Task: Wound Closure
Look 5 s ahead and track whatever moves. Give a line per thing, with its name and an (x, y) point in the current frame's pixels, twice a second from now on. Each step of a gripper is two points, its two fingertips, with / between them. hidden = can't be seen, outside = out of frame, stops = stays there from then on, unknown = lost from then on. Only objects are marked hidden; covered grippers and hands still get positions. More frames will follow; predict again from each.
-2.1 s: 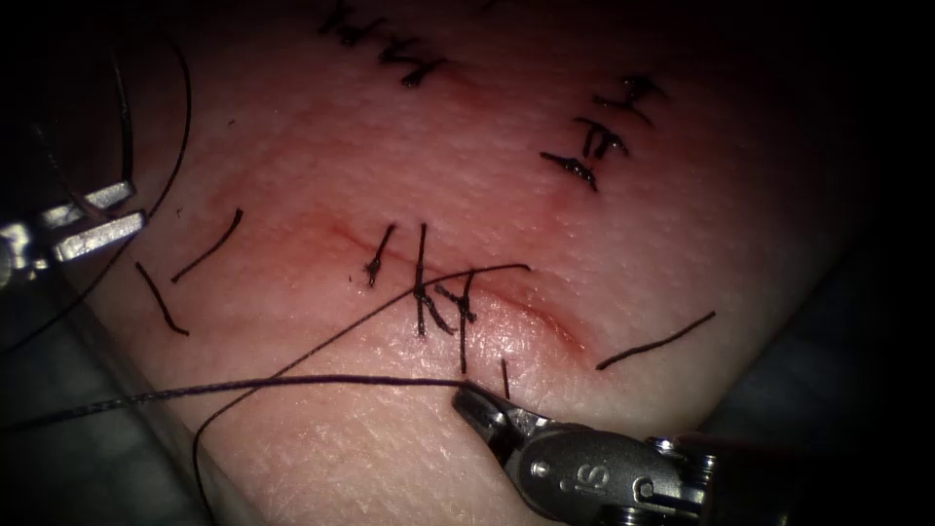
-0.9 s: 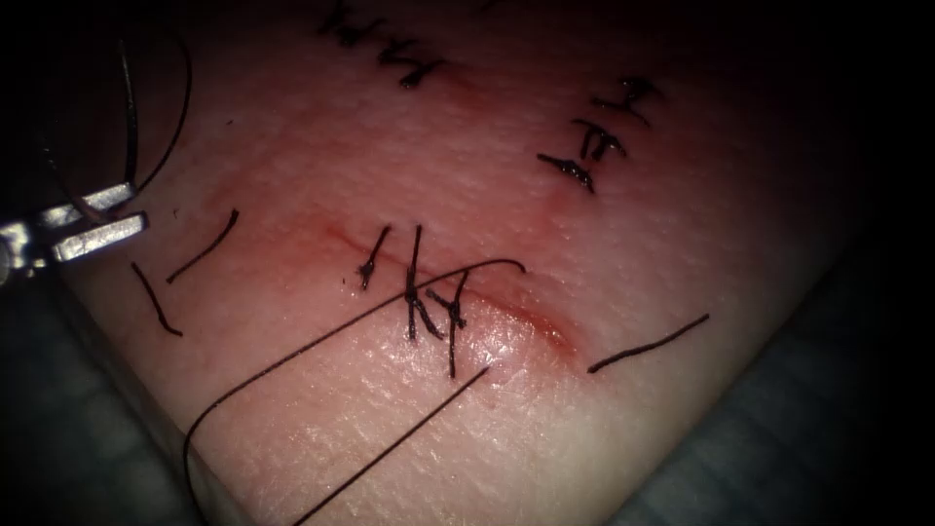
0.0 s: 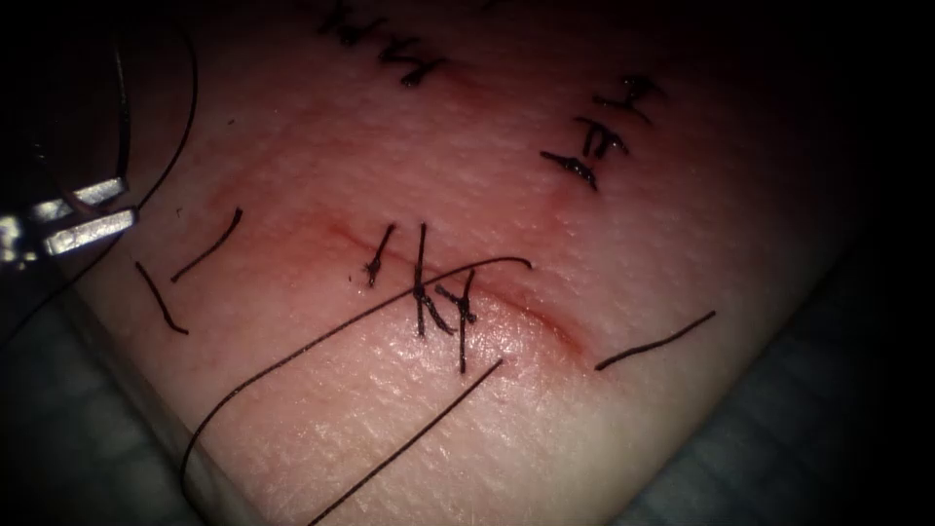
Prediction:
black suture thread: (318, 380) (318, 380) (318, 380) (318, 380) (321, 382) (355, 392) (412, 406) (446, 416) stops
curved suture needle: (124, 123) (130, 122) (133, 125) (134, 129) (133, 129) (130, 130) (126, 133) (123, 132) (130, 130) (141, 133) (140, 135)
left gripper: (123, 184)/(136, 218) (128, 189)/(140, 221) (130, 194)/(142, 227) (131, 200)/(143, 232) (129, 200)/(142, 232) (125, 203)/(138, 235) (119, 207)/(131, 240) (115, 207)/(127, 240) (124, 205)/(135, 238) (134, 209)/(146, 242) (131, 214)/(144, 247)
right gripper: outside (532, 454)/(527, 463) (502, 403)/(494, 444) (465, 339)/(451, 419) (436, 426)/(431, 458) outside outside outside outside (586, 405)/(579, 431) (491, 346)/(479, 416)

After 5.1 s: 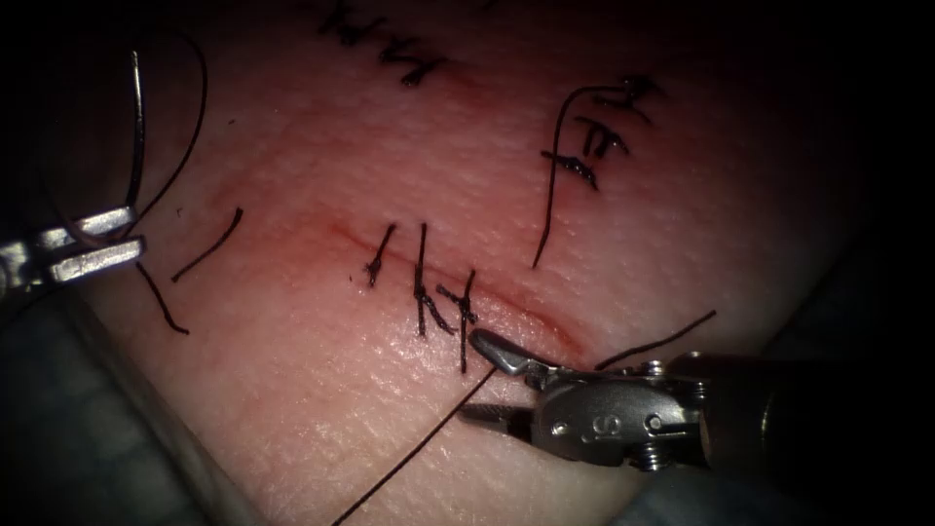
black suture thread: (446, 418) (452, 424) (468, 425) (473, 429) stops
right gripper: (472, 335)/(459, 413) (451, 367)/(444, 406) (424, 439)/(421, 453) outside outside outside outside outside outside (618, 359)/(570, 438) (625, 298)/(573, 353)

